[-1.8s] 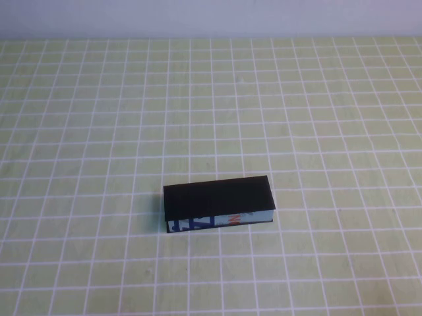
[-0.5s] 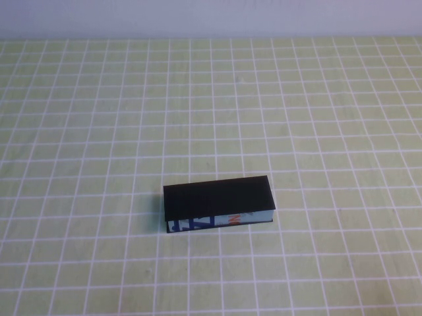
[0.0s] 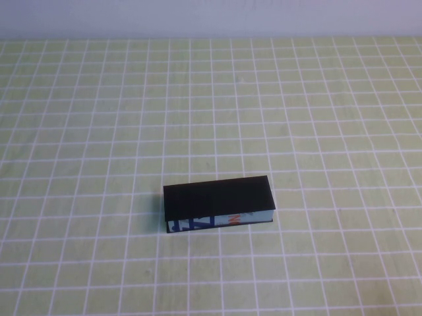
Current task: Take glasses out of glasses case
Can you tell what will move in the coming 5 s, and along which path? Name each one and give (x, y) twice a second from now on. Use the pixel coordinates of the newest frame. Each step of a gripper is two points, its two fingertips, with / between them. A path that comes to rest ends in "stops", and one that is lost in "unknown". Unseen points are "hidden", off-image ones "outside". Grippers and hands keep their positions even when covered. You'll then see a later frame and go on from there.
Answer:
robot's left gripper: outside (33, 281)/(33, 281) (100, 202)/(100, 202) (170, 174)/(170, 174) (178, 178)/(178, 178) (168, 182)/(168, 182) (170, 186)/(170, 186) stops
robot's right gripper: outside outside outside outside outside outside outside (340, 197)/(340, 197) (225, 222)/(226, 220) (221, 216)/(222, 193) (218, 217)/(218, 195)

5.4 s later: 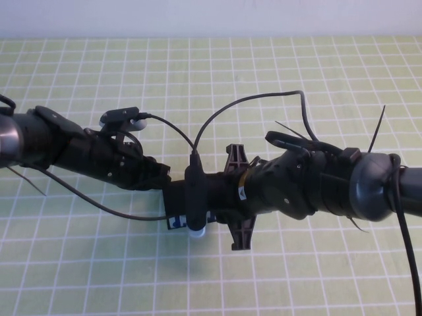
black glasses case with printed sides: (218, 200) (216, 190) (210, 185) (210, 186) (210, 187) (212, 190) (212, 189) (214, 191) (216, 196) (217, 199) (217, 201)
robot's left gripper: (170, 185)/(170, 185) (168, 178)/(168, 178) (163, 144)/(163, 144) (165, 153)/(165, 153) (154, 204)/(155, 204) (162, 222)/(162, 222) (158, 216)/(158, 216) (135, 152)/(135, 152) (159, 149)/(159, 149) (143, 142)/(143, 142) (171, 202)/(171, 202)
robot's right gripper: (217, 211)/(217, 196) (215, 190)/(215, 188) (214, 183)/(214, 181) (213, 184)/(213, 182) (212, 185)/(213, 184) (212, 189)/(212, 187) (212, 188)/(212, 186) (214, 192)/(214, 190) (215, 193)/(215, 191) (215, 185)/(215, 184) (213, 183)/(213, 182)

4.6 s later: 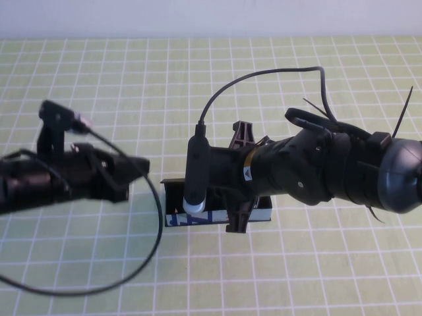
black glasses case with printed sides: (217, 200) (217, 201) (218, 202) (218, 204) (218, 204) (218, 185) stops
robot's left gripper: (147, 163)/(147, 163) (176, 212)/(176, 212) (174, 198)/(174, 198) (179, 199)/(179, 199) (179, 199)/(179, 199) (179, 199)/(179, 199) (179, 199)/(179, 199) (180, 199)/(180, 199) (181, 200)/(181, 200) (169, 194)/(169, 194) (166, 193)/(166, 193)
robot's right gripper: (213, 183)/(213, 182) (213, 183)/(213, 182) (212, 183)/(212, 182) (198, 176)/(205, 162) (222, 207)/(222, 207) (221, 158)/(221, 158) (222, 164)/(222, 164) (220, 166)/(221, 166) (220, 196)/(222, 187) (214, 199)/(215, 183) (217, 204)/(219, 187)

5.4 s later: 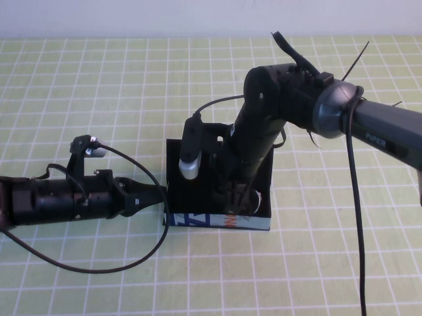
black-framed tinted glasses: (220, 201) (220, 201) (245, 167) (297, 159) (331, 196) (325, 204) (322, 209) stops
robot's left gripper: (166, 193)/(166, 193) (166, 192)/(166, 192) (157, 166)/(157, 166) (143, 144)/(143, 144) (134, 144)/(134, 144) (133, 146)/(133, 146) (84, 126)/(84, 126) (6, 200)/(6, 200) outside outside outside
robot's right gripper: (217, 207)/(219, 190) (218, 201)/(218, 199) (220, 161)/(221, 159) (320, 141)/(321, 140) (322, 199)/(324, 199) (313, 195)/(329, 196) (377, 199)/(385, 198) outside outside outside outside

